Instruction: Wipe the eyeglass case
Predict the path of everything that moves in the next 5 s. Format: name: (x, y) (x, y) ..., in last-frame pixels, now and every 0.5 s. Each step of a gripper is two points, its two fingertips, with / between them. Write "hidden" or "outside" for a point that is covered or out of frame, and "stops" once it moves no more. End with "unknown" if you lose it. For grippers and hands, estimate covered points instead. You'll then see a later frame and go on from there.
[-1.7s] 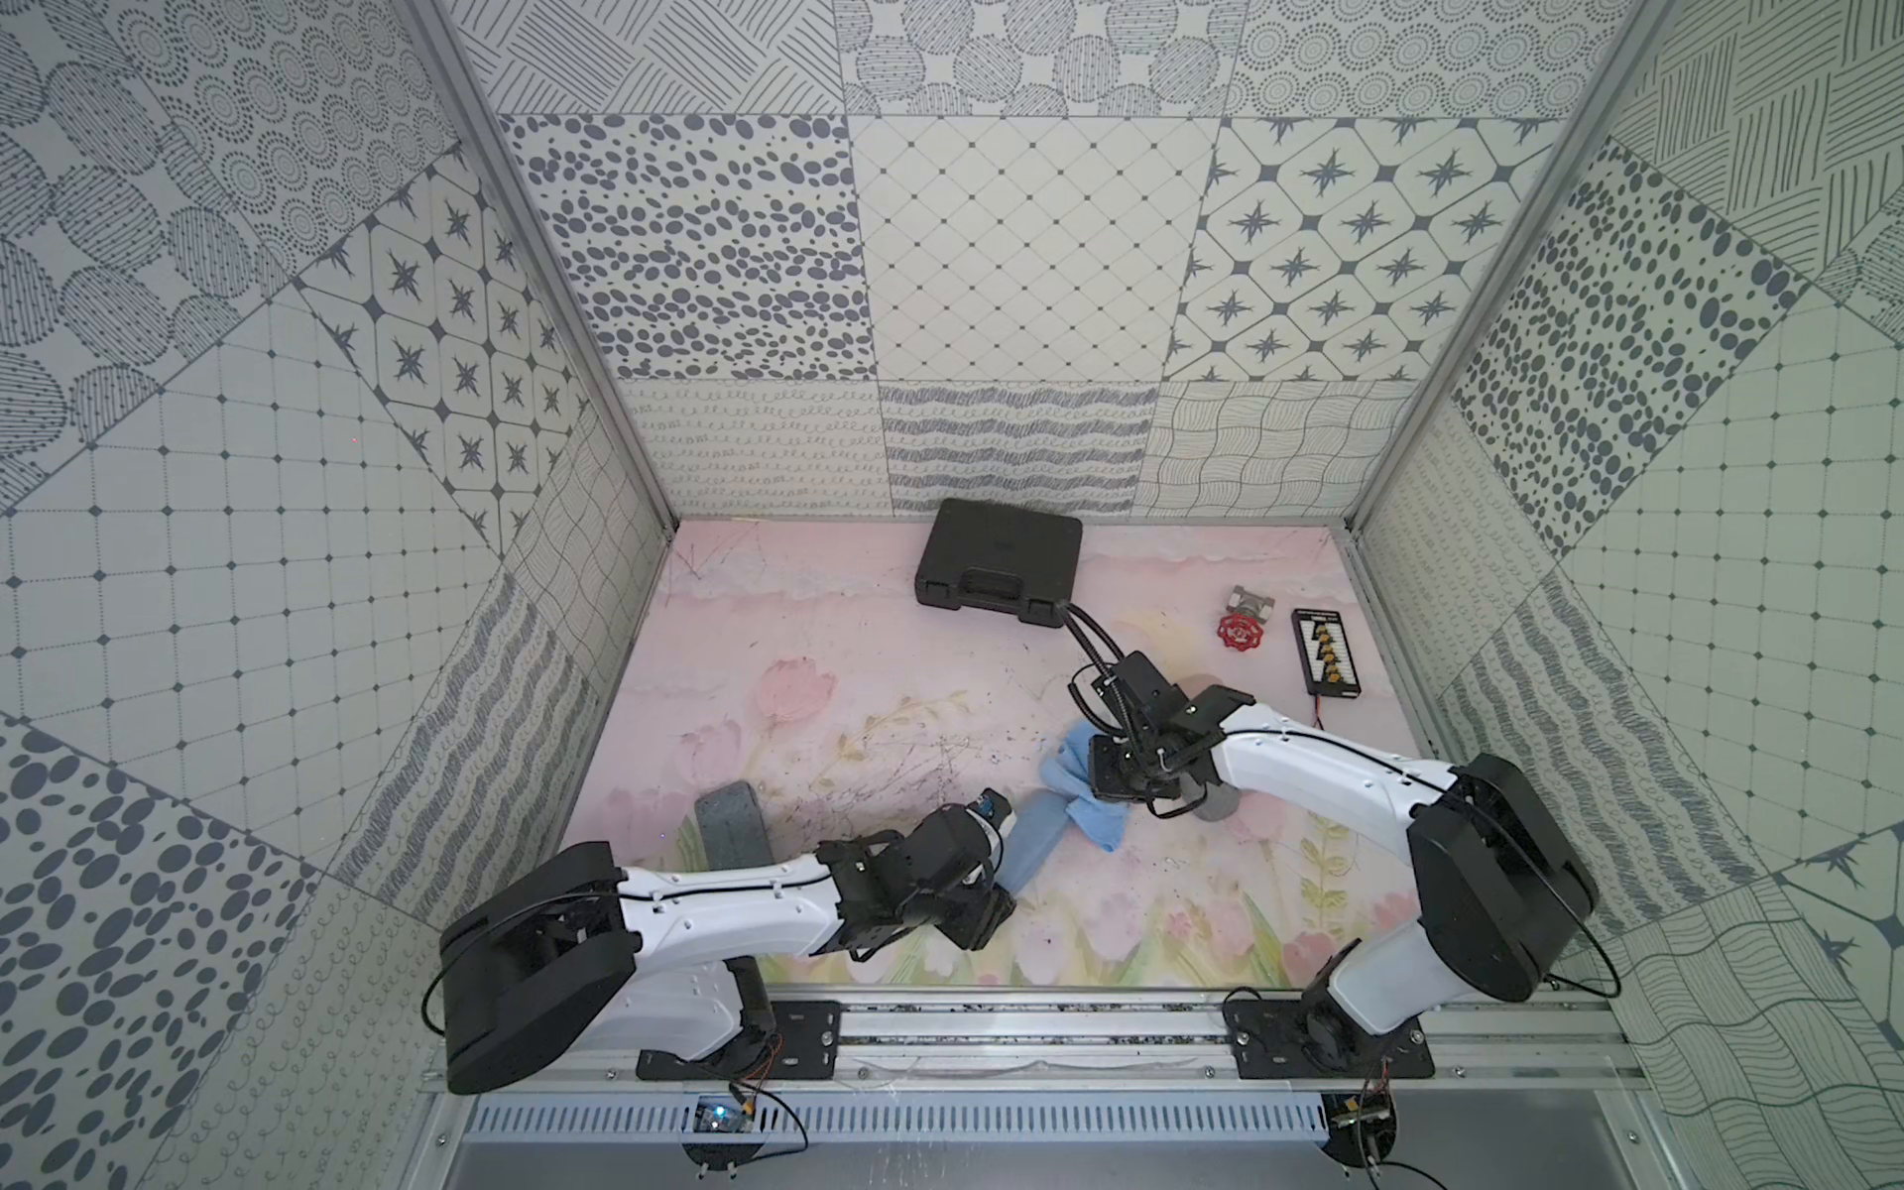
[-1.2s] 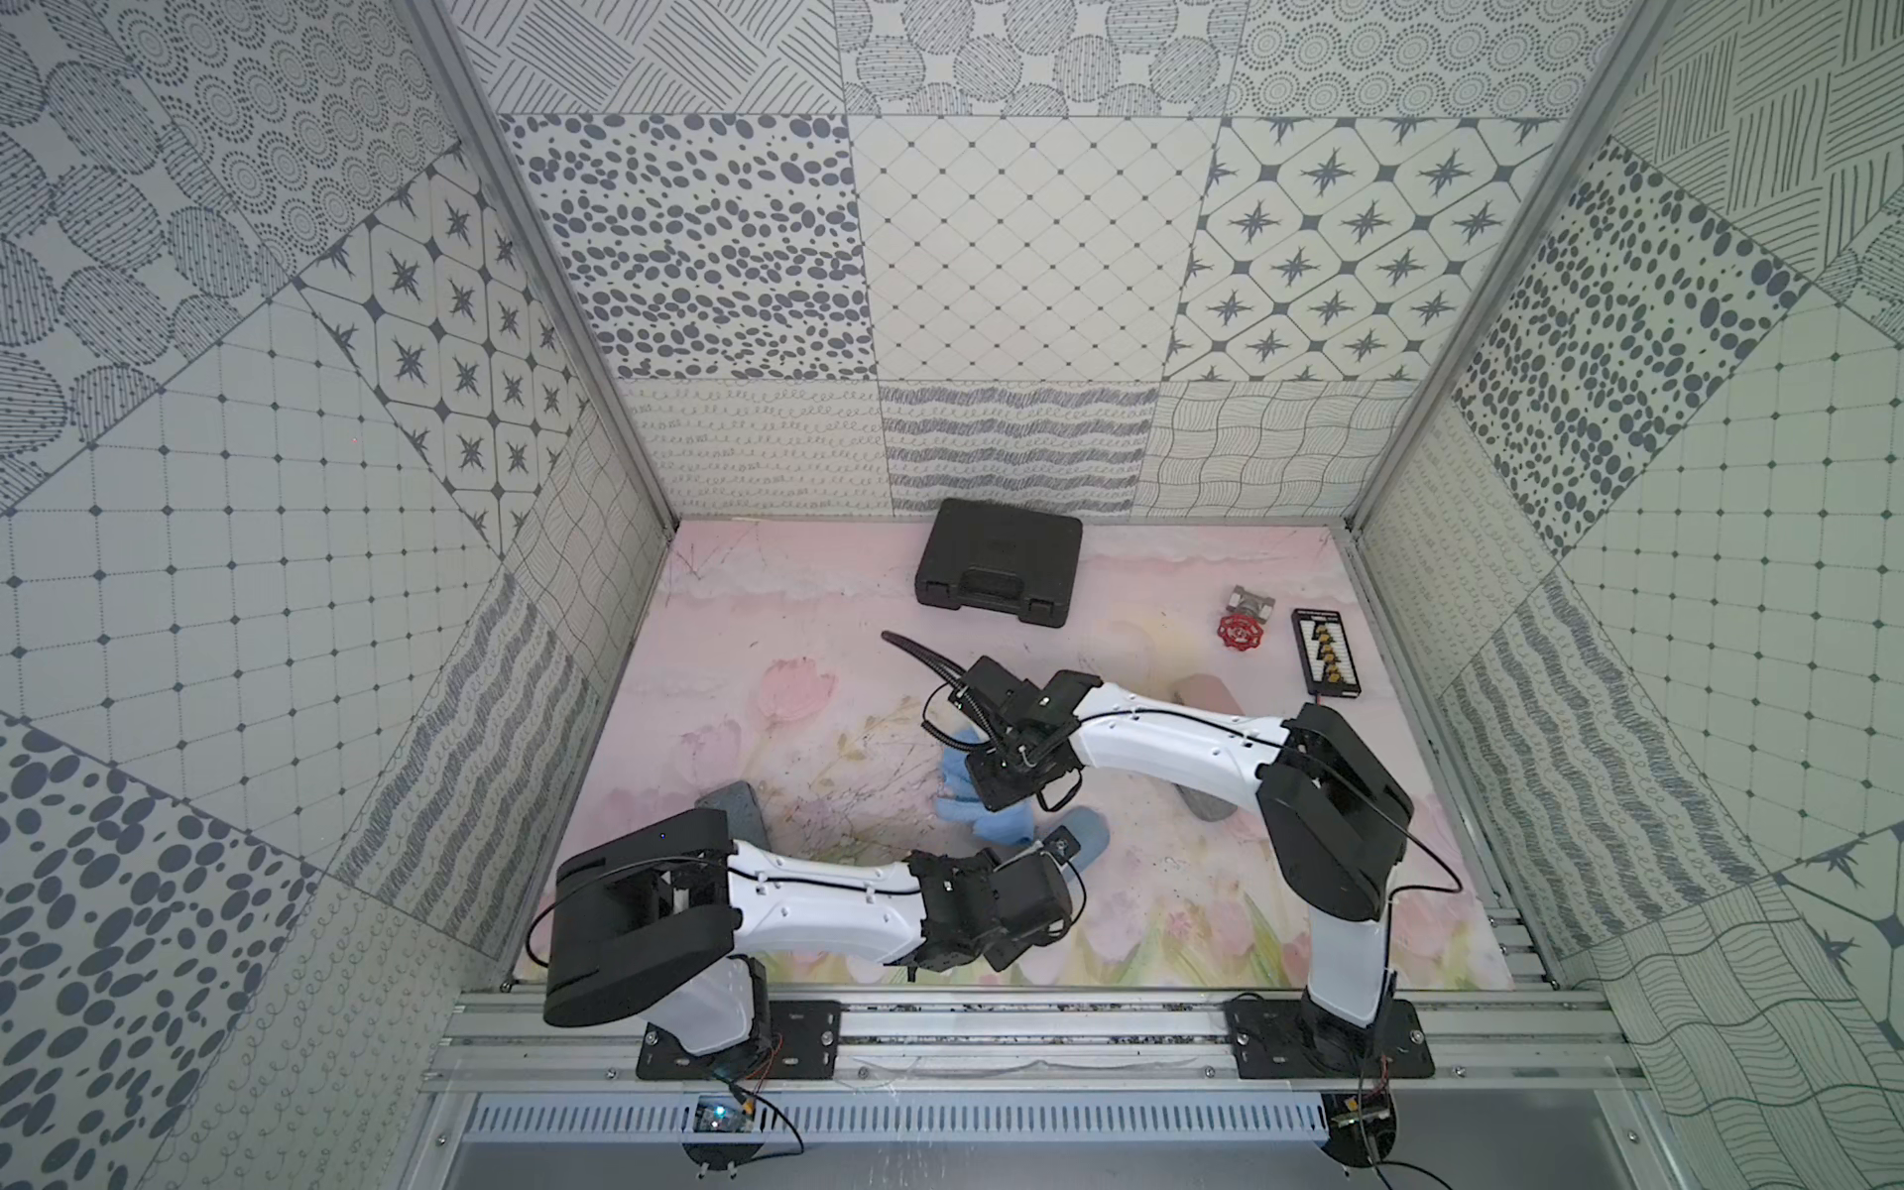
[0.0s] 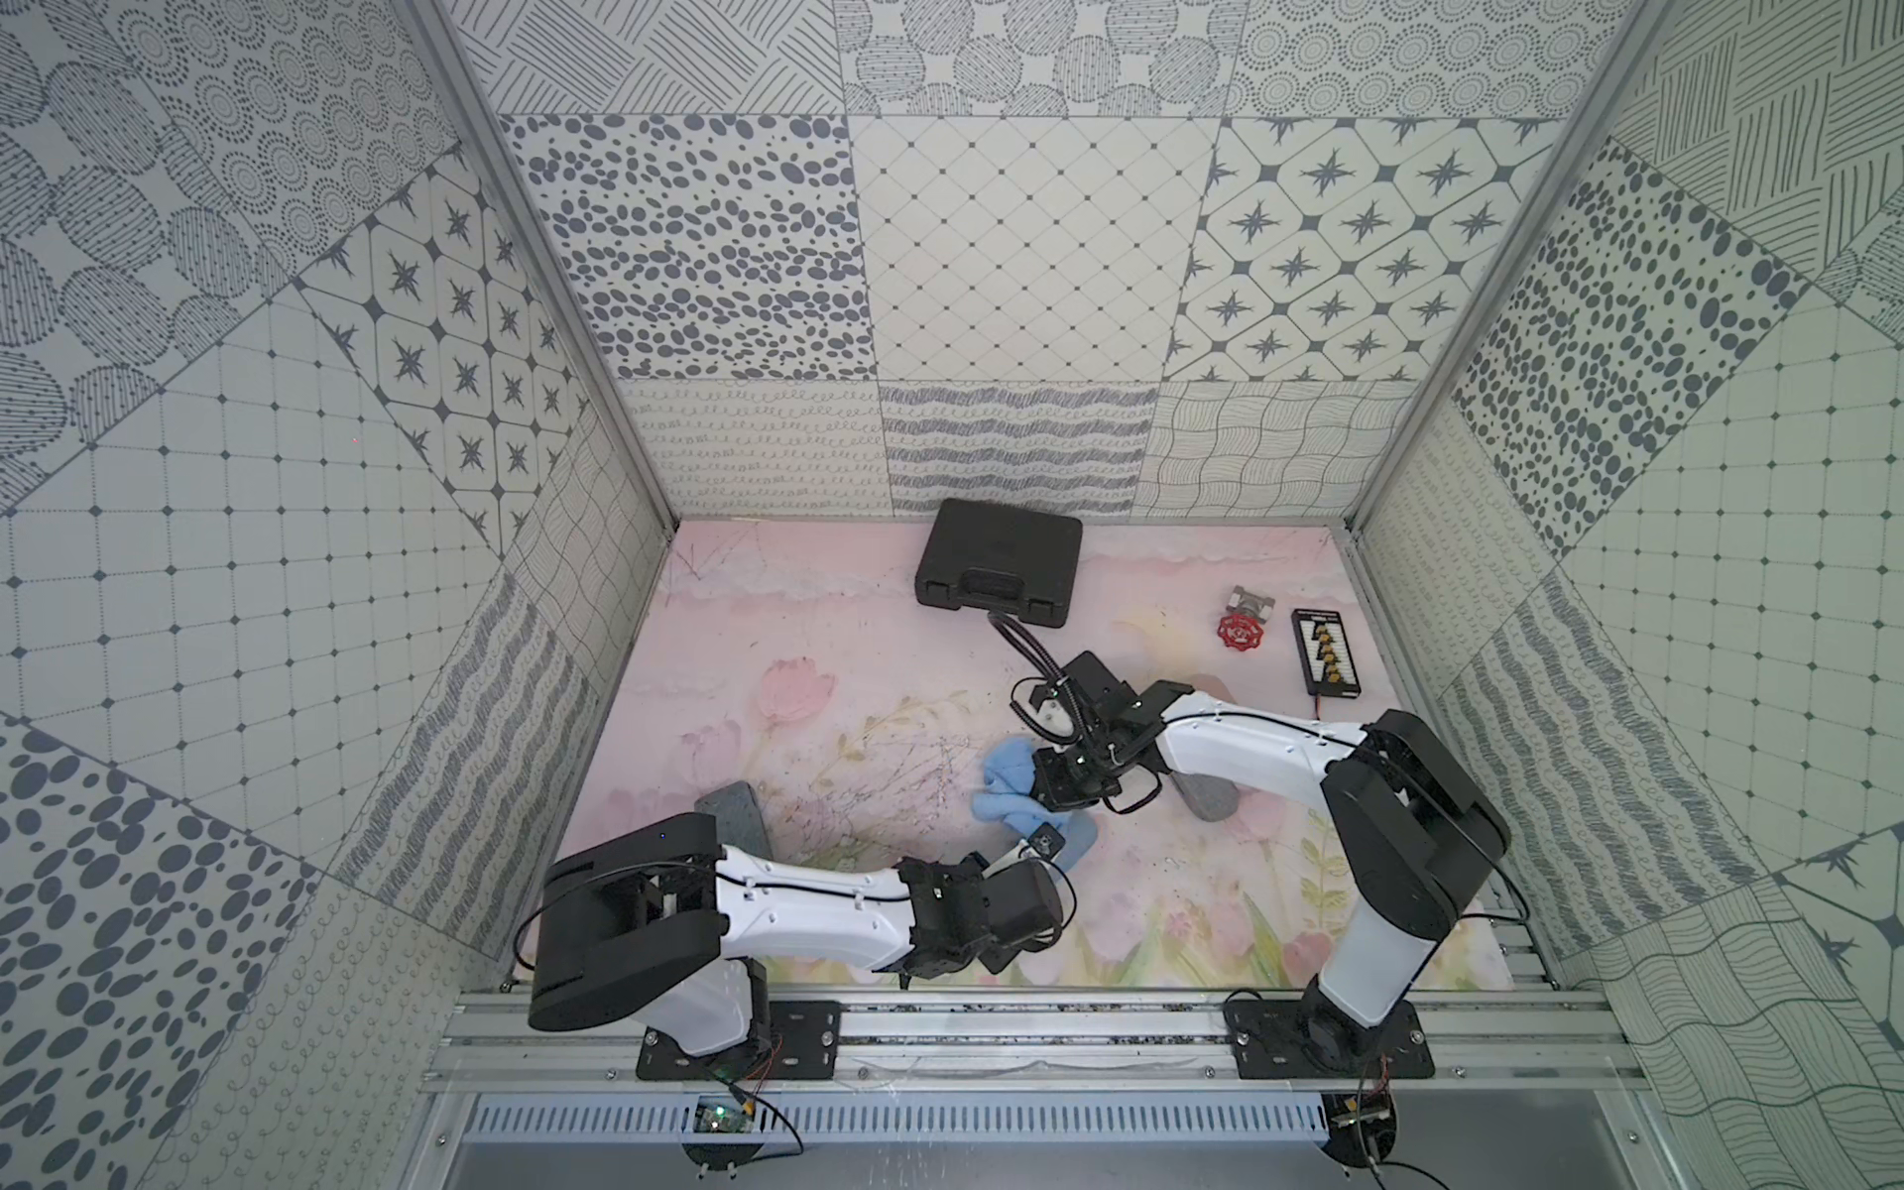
blue cloth: (1014, 788) (1063, 802) (1074, 829) (1057, 854) (1083, 835) (1109, 815) (1120, 804) (1064, 835) (1064, 834) (1078, 776) (1073, 796)
light blue eyeglass case: (1047, 851) (1038, 841) (1031, 836) (1029, 835) (1028, 832) (1027, 829) (1028, 819) (1022, 813) stops
robot's left gripper: (986, 878)/(1021, 915) (980, 874)/(1017, 907) (975, 870)/(1016, 894) (975, 869)/(1016, 892) (992, 874)/(1032, 898) (995, 882)/(1034, 906) (998, 875)/(1032, 877) (1007, 875)/(1035, 865) (1005, 886)/(1031, 872) (1007, 881)/(1032, 866) (1010, 873)/(1036, 855)
robot's right gripper: (1036, 806)/(1044, 804) (1076, 765)/(1084, 761) (1112, 837)/(1121, 832) (1027, 886)/(1035, 882) (1056, 782)/(1063, 783) (1076, 798)/(1085, 795) (1125, 798)/(1134, 795) (1058, 826)/(1067, 821) (1044, 861)/(1051, 857) (1087, 758)/(1097, 757) (1021, 824)/(1029, 825)

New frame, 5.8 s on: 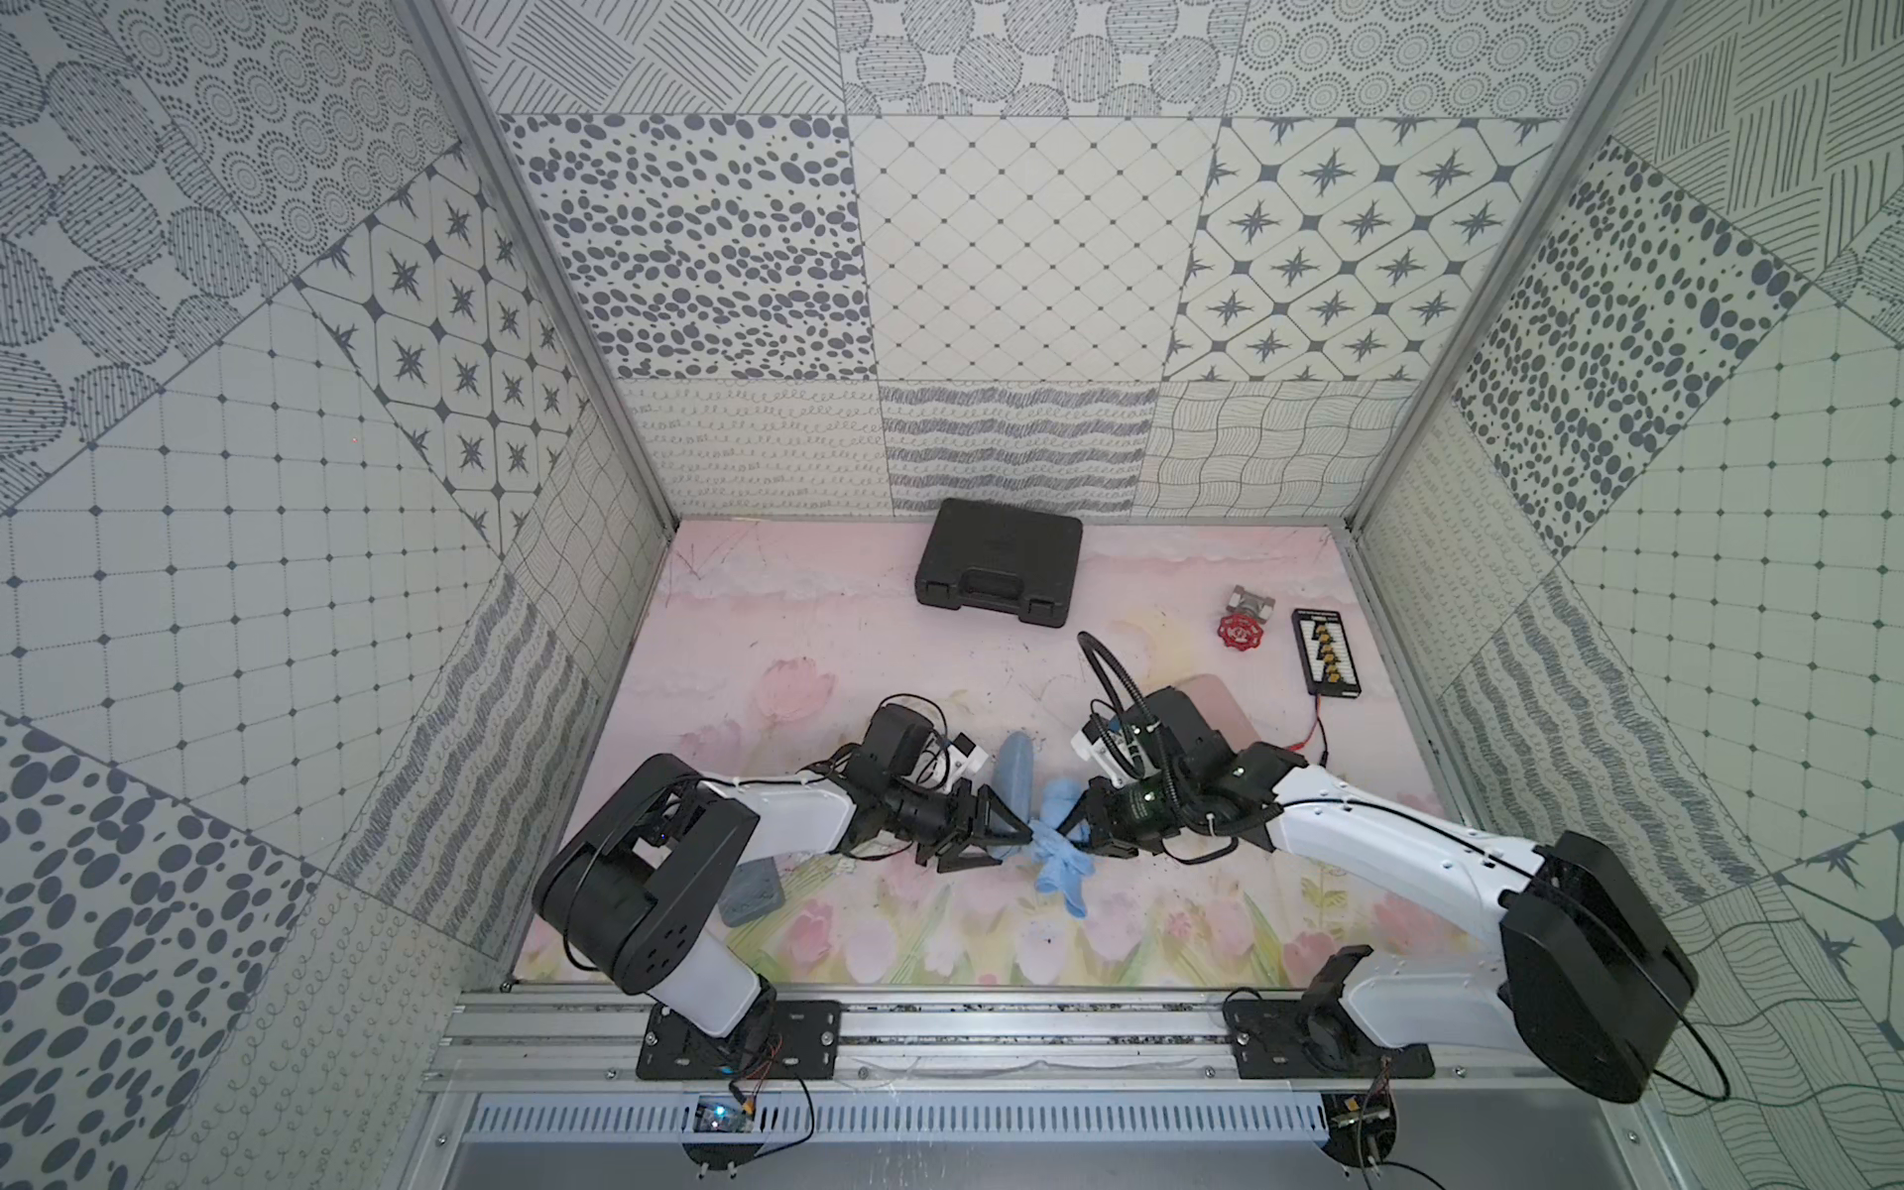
blue cloth: (1062, 845) (1049, 810) (1034, 817) (1071, 820) (1154, 776) (1198, 761) (1193, 766) (1119, 773) (1058, 779) stops
light blue eyeglass case: (1011, 785) (1011, 787) (1007, 791) (992, 775) (1035, 769) (1104, 775) (1150, 776) stops
robot's left gripper: (1005, 860)/(1029, 840) (1001, 862)/(1029, 845) (1002, 871)/(1031, 854) (986, 842)/(1016, 826) (1009, 851)/(1049, 844) (1101, 841)/(1144, 836) (1113, 823)/(1182, 810) (1012, 790)/(1090, 788) (793, 784)/(866, 759) (694, 844)/(762, 791) (709, 882)/(766, 823)
robot's right gripper: (1053, 842)/(1060, 844) (1102, 756)/(1111, 758) (1016, 800)/(1024, 800) (1032, 879)/(1039, 879) (1171, 766)/(1180, 769) (1218, 759)/(1226, 763) (1213, 766)/(1222, 770) (1146, 772)/(1155, 774) (1071, 772)/(1080, 772) (1052, 779)/(1060, 779) (1050, 773)/(1058, 773)

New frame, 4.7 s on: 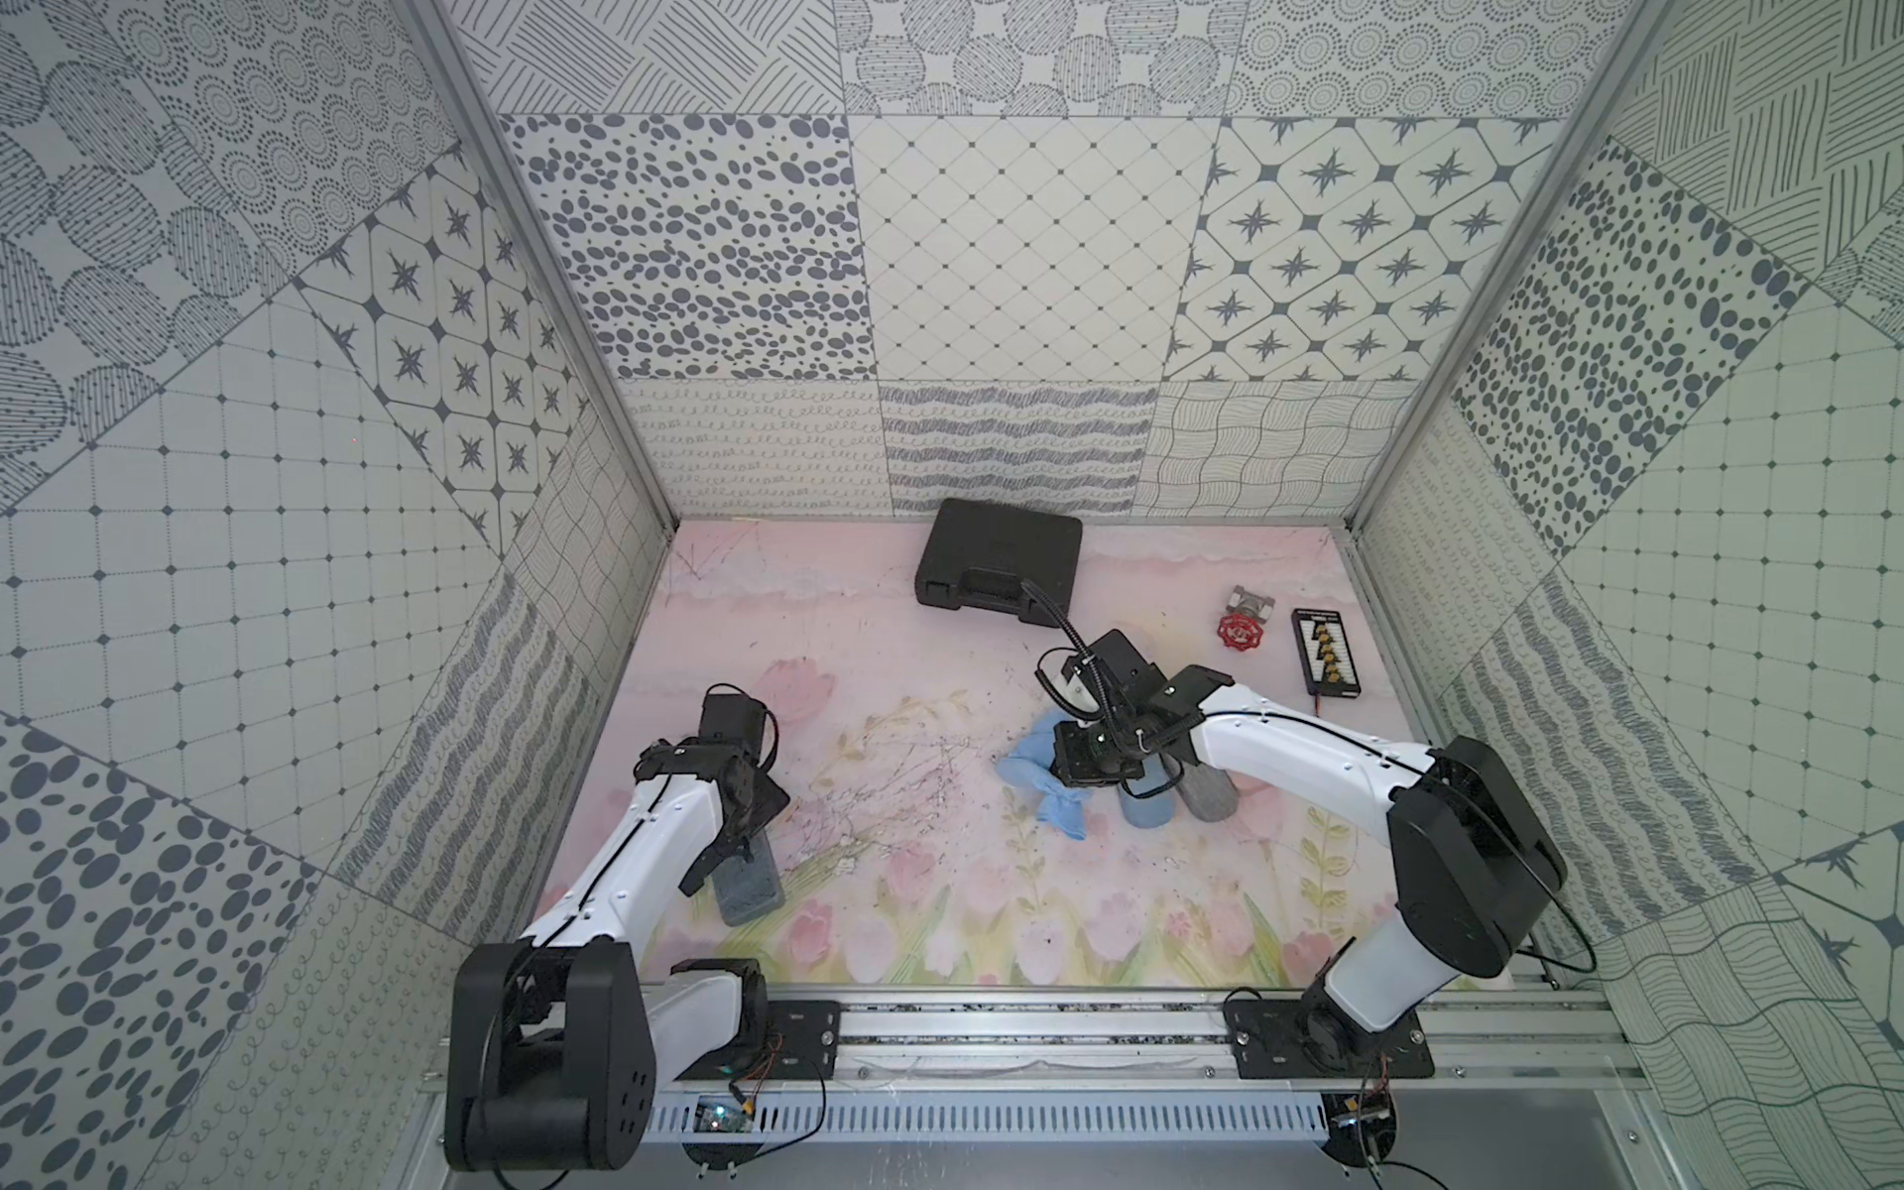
blue cloth: (1047, 773) (1044, 771) (1062, 774) (1111, 765) (1114, 765) (1096, 776) (1031, 831) (1020, 822) (1016, 841) (1053, 807) (1036, 823)
dark grey rectangular eyeglass case: (741, 854) (747, 848) (828, 816) (944, 827) (972, 853) (979, 860) (981, 860) stops
robot's left gripper: (689, 872)/(752, 814) (725, 867)/(766, 825) (806, 813)/(852, 785) (937, 821)/(987, 823) (946, 842)/(1008, 856) (921, 888)/(992, 910) (914, 907)/(964, 926) (923, 892)/(971, 914) (930, 887)/(977, 910) stops
robot's right gripper: (1050, 776)/(1059, 776) (1050, 772)/(1058, 772) (1066, 785)/(1074, 785) (1110, 765)/(1119, 766) (1114, 766)/(1122, 767) (1102, 765)/(1111, 766) (1024, 830)/(1033, 829) (1052, 782)/(1061, 779) (1008, 847)/(1017, 845) (1019, 816)/(1028, 810) (1100, 781)/(1109, 777)

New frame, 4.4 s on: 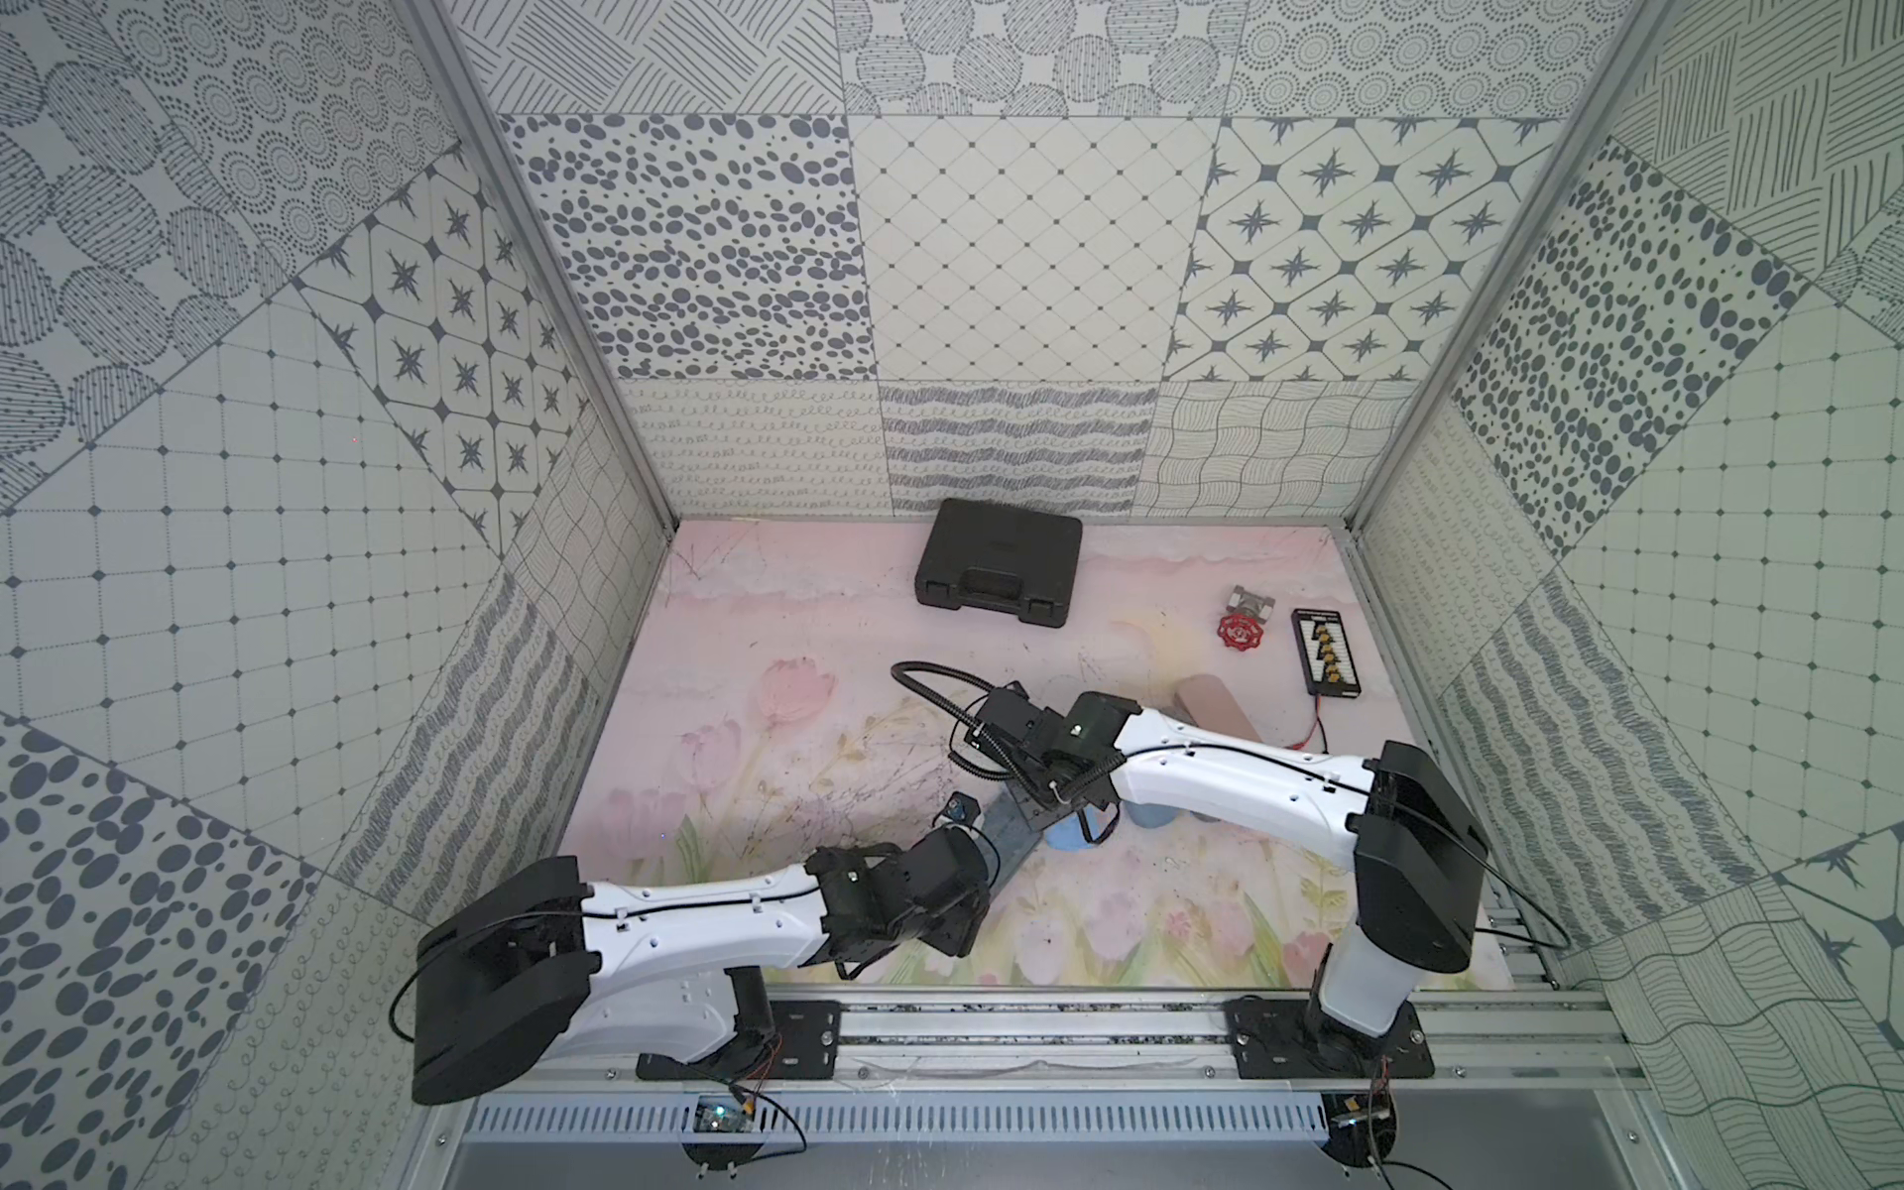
blue cloth: (1056, 803) (1040, 820) (1041, 833) (1025, 823) (1065, 778) (972, 803) (1039, 762) (1055, 748) (1047, 747) (1128, 773) (1136, 773)
dark grey rectangular eyeglass case: (994, 845) (992, 848) (992, 851) (994, 851) (1010, 841) (1029, 841) (1037, 844) (1046, 846) (1056, 848) stops
robot's left gripper: (936, 884)/(983, 908) (936, 881)/(983, 906) (939, 882)/(986, 907) (939, 880)/(985, 904) (941, 883)/(987, 910) (963, 881)/(1009, 912) (960, 884)/(1006, 913) (965, 903)/(972, 908) (952, 860)/(1012, 901) (982, 825)/(1040, 882) (1011, 826)/(1056, 892)
robot's right gripper: (1049, 789)/(1058, 784) (1082, 796)/(1092, 793) (1036, 846)/(1045, 842) (1039, 798)/(1048, 793) (1083, 776)/(1092, 773) (954, 806)/(962, 801) (1067, 758)/(1075, 754) (972, 813)/(979, 808) (1050, 753)/(1058, 750) (1132, 780)/(1142, 779) (1145, 781)/(1155, 781)

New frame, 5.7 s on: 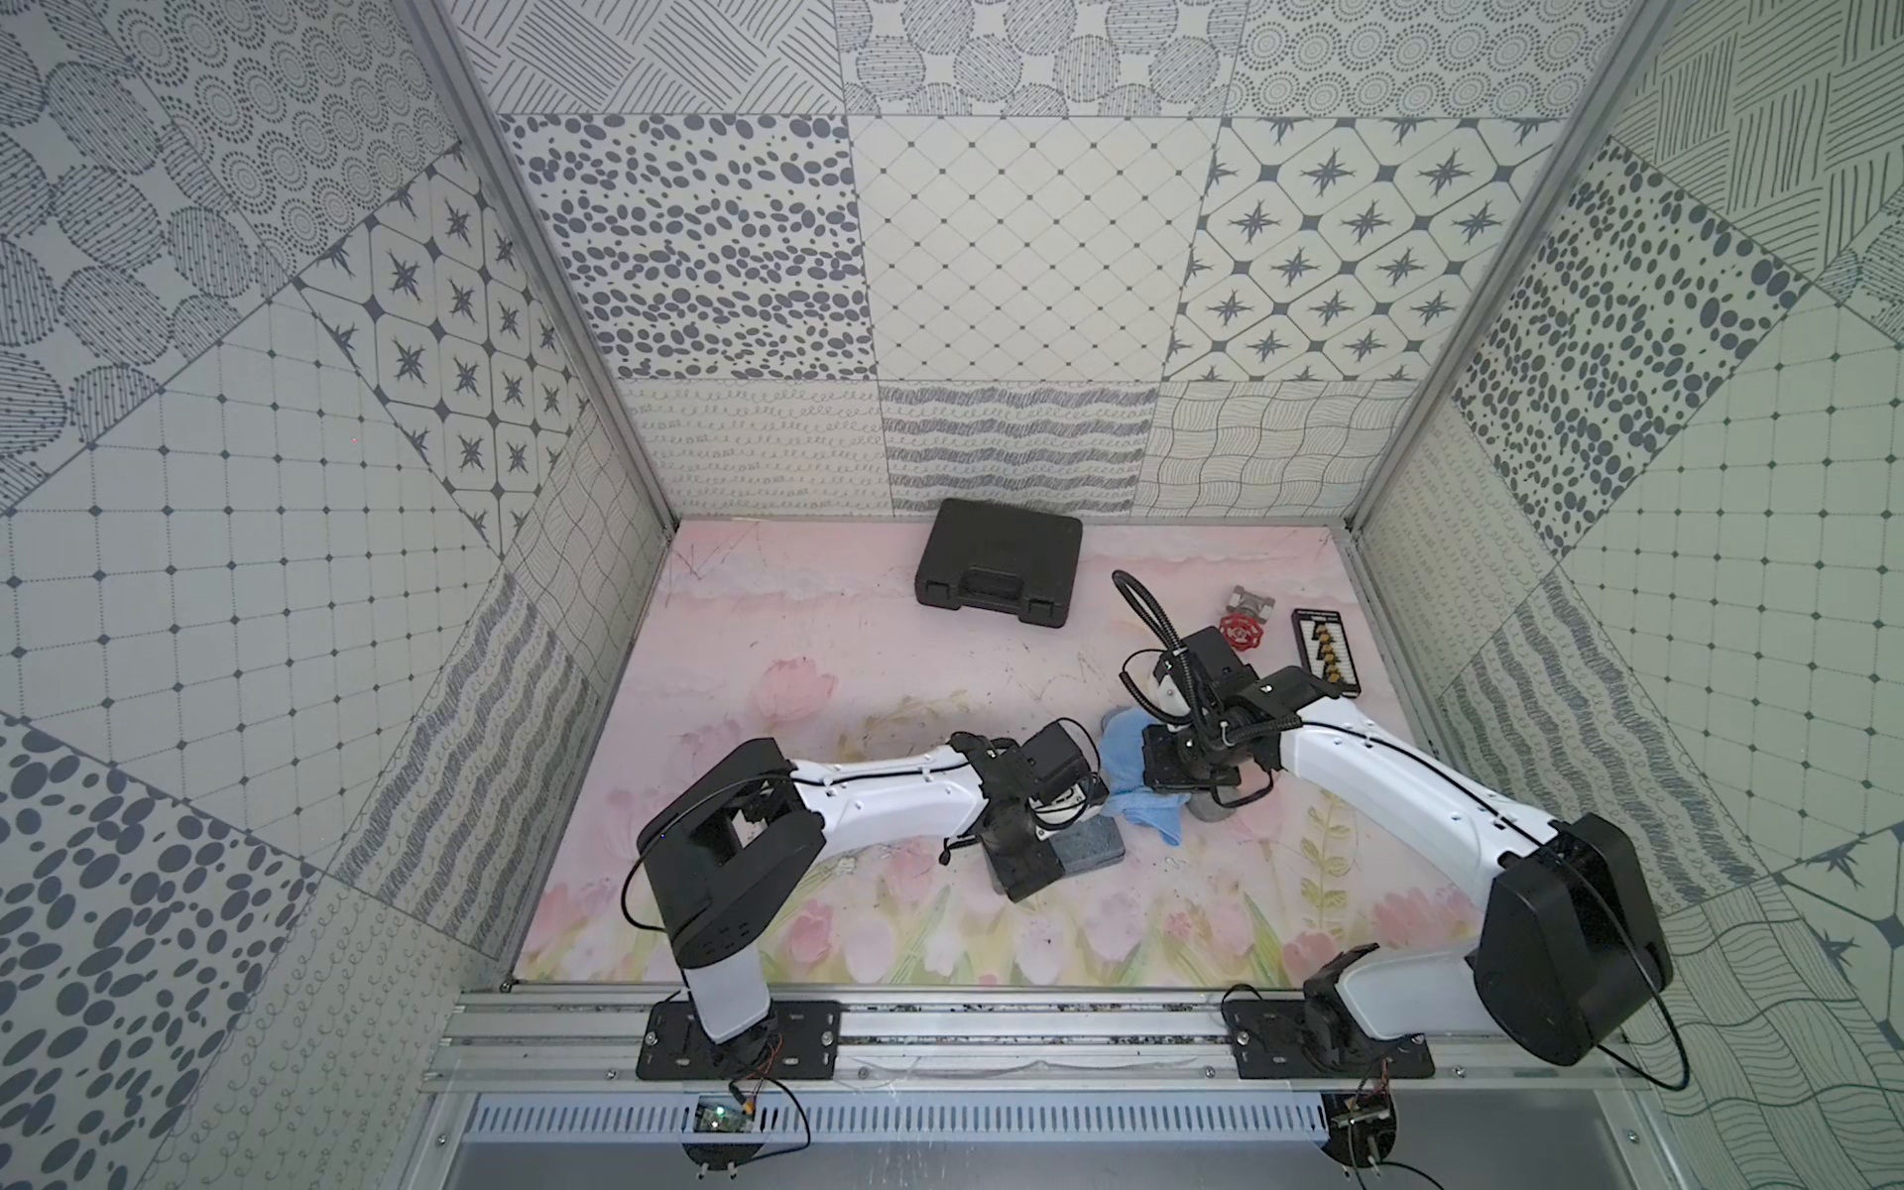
blue cloth: (1139, 771) (1094, 746) (1063, 752) (1054, 790) (1046, 828) (1053, 785) (1049, 791) (1072, 807) (1061, 788) (1031, 747) (1051, 805)
dark grey rectangular eyeglass case: (1056, 854) (1031, 854) (1010, 855) stops
robot's left gripper: (1014, 831)/(1042, 885) (987, 848)/(1016, 892) (958, 859)/(996, 896) (956, 863)/(1000, 890) (960, 863)/(1007, 881) (959, 864)/(1007, 880) (963, 859)/(1009, 883) (962, 857)/(1008, 881) (962, 878)/(1019, 899) (1009, 888)/(1065, 906) (977, 794)/(1044, 819)
robot's right gripper: (1145, 779)/(1155, 779) (1107, 750)/(1116, 750) (1056, 779)/(1064, 775) (1085, 822)/(1093, 819) (1058, 808)/(1068, 807) (1016, 860)/(1025, 861) (1045, 792)/(1053, 792) (1090, 768)/(1099, 767) (1084, 820)/(1093, 819) (988, 746)/(997, 745) (1109, 818)/(1119, 818)

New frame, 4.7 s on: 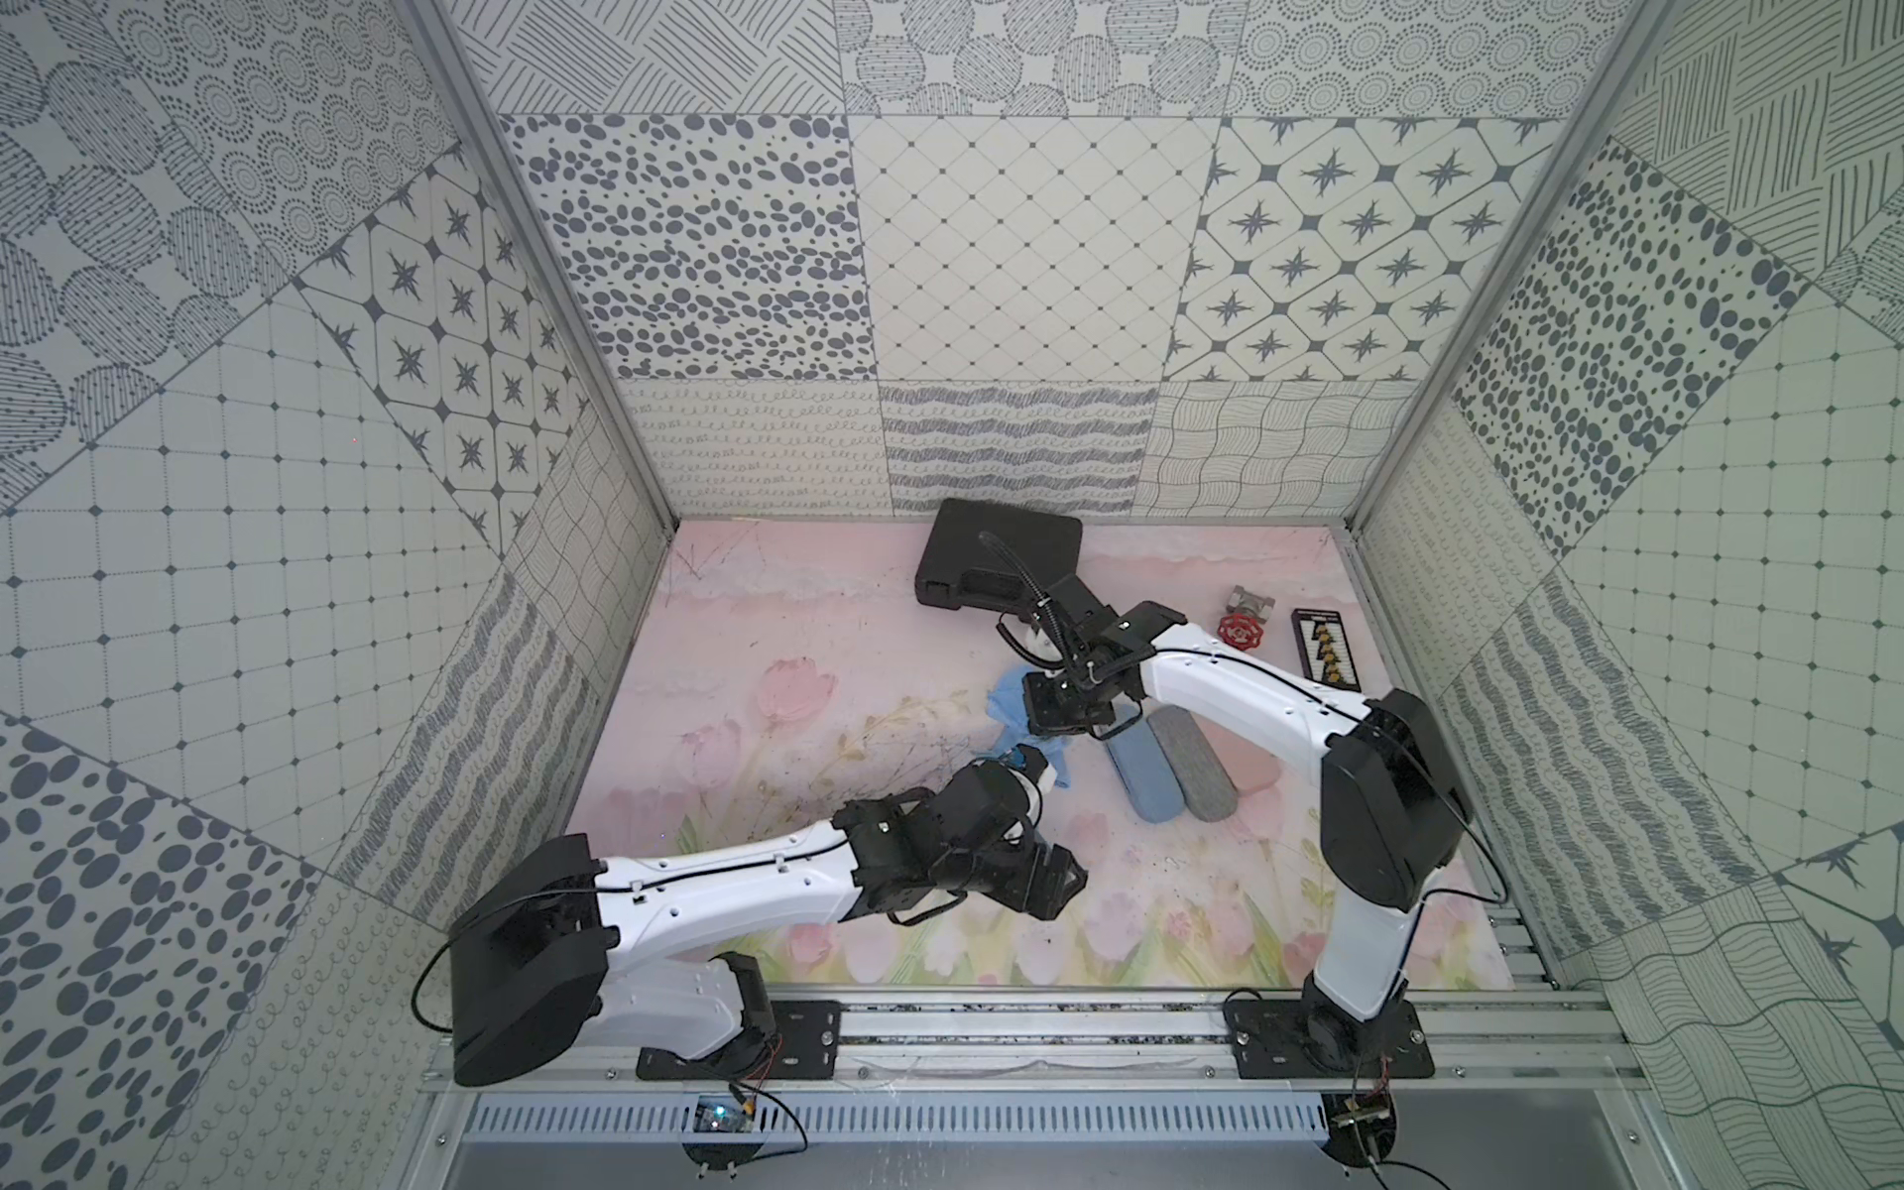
blue cloth: (1026, 720) (1067, 861) (1094, 892) (1095, 794) (1079, 766) (1048, 761) (1048, 761) (1069, 765) (1091, 770) (1084, 751) (1070, 727)
dark grey rectangular eyeglass case: (1003, 836) (1008, 843) (1014, 826) (1010, 796) stops
robot's left gripper: (1024, 855)/(1082, 880) (963, 771)/(1029, 791) (963, 789)/(1011, 798) (942, 852)/(986, 856) (950, 815)/(1009, 835) (928, 805)/(993, 837) (933, 836)/(972, 856) (933, 827)/(986, 853) (907, 764)/(976, 790) (930, 768)/(992, 800) (937, 784)/(997, 817)
robot's right gripper: (1028, 730)/(1037, 729) (1136, 918)/(1147, 916) (1078, 888)/(1088, 888) (1070, 784)/(1080, 783) (1090, 743)/(1099, 741) (1035, 754)/(1045, 751) (1034, 764)/(1043, 762) (1036, 773)/(1045, 772) (1101, 760)/(1111, 759) (1055, 748)/(1064, 747) (1048, 715)/(1057, 715)

